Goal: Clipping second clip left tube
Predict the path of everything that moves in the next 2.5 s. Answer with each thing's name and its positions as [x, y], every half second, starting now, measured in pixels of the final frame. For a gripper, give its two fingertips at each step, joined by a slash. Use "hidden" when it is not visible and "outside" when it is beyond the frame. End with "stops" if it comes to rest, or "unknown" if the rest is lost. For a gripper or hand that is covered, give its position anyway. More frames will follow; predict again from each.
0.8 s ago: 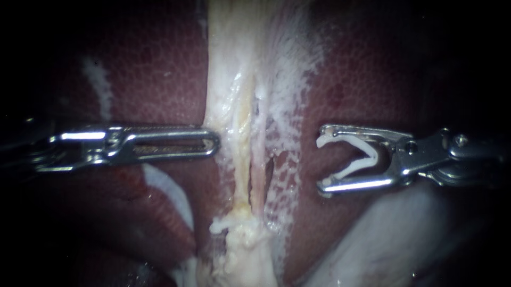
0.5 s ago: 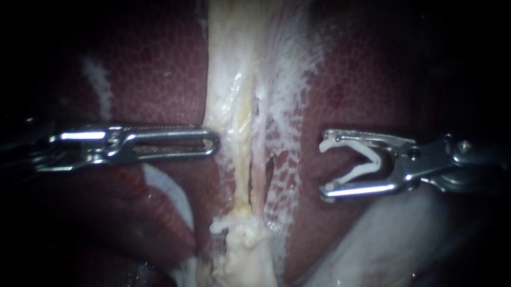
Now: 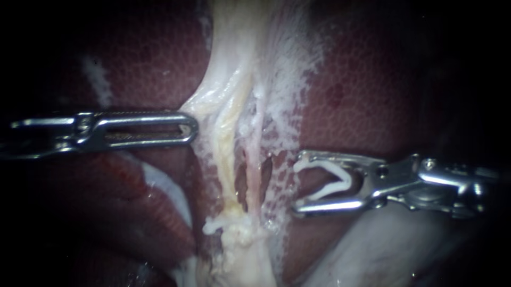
white surgical clip: [326, 180] [289, 193] [253, 205] [230, 218] [214, 221] [210, 218]
yellowish tissue duct: [227, 148] [223, 150] [219, 151] [218, 153] stops
left gripper: [197, 129]/[194, 124] [194, 132]/[191, 127] [191, 136]/[188, 130] stops
right gripper: [299, 155]/[295, 208] [269, 169]/[258, 219] [239, 183]/[222, 230] [217, 201]/[202, 245] [198, 206]/[187, 244] [190, 211]/[184, 229]

